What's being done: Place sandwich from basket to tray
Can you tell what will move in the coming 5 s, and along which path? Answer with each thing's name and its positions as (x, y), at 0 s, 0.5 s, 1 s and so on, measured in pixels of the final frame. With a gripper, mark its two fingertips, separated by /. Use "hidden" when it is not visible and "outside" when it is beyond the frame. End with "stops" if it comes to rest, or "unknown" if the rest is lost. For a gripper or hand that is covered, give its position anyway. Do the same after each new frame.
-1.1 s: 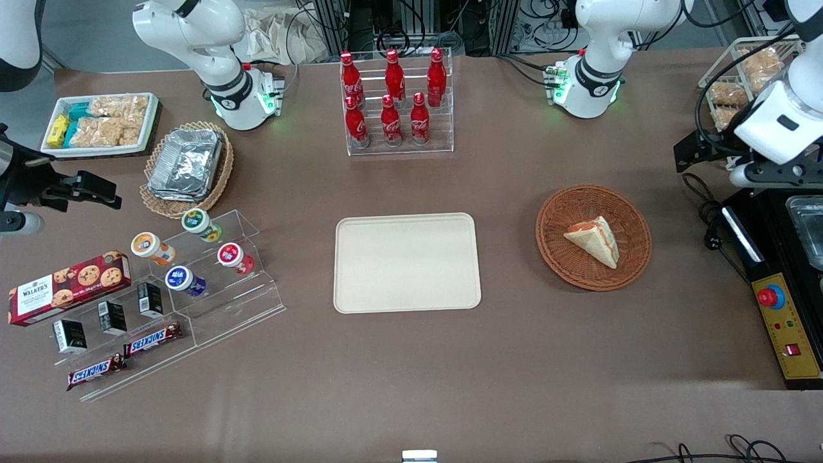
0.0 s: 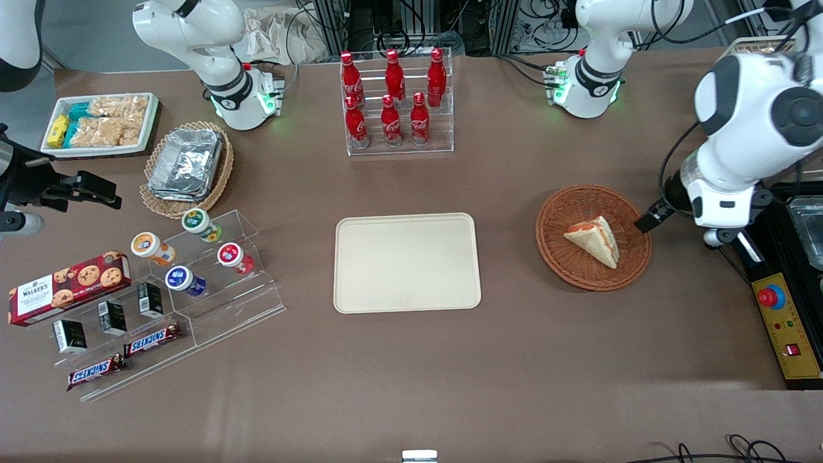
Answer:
triangular sandwich: (594, 240) (594, 240) (594, 240) (602, 235) (627, 226) (646, 217) (604, 219) (505, 225) (460, 243) (458, 257) (458, 261)
gripper: (640, 227)/(669, 200) (620, 242)/(635, 212) (600, 243)/(614, 215) (597, 241)/(605, 225) (608, 240)/(614, 231) (650, 211)/(659, 206) (598, 205)/(611, 204) (501, 205)/(512, 204) (458, 229)/(468, 228) (453, 247)/(462, 247) (450, 254)/(471, 253)

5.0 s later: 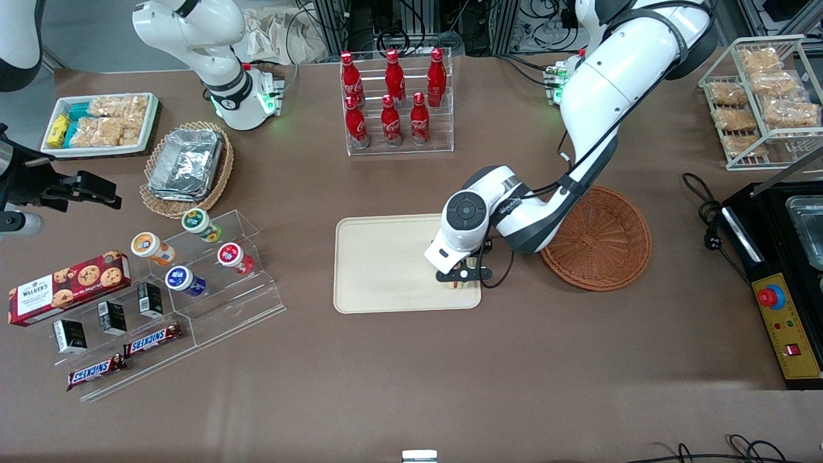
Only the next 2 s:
gripper: (448, 255)/(472, 254) (442, 271)/(478, 263) (516, 254)/(559, 236) (640, 224)/(690, 212) (694, 176)/(749, 173)

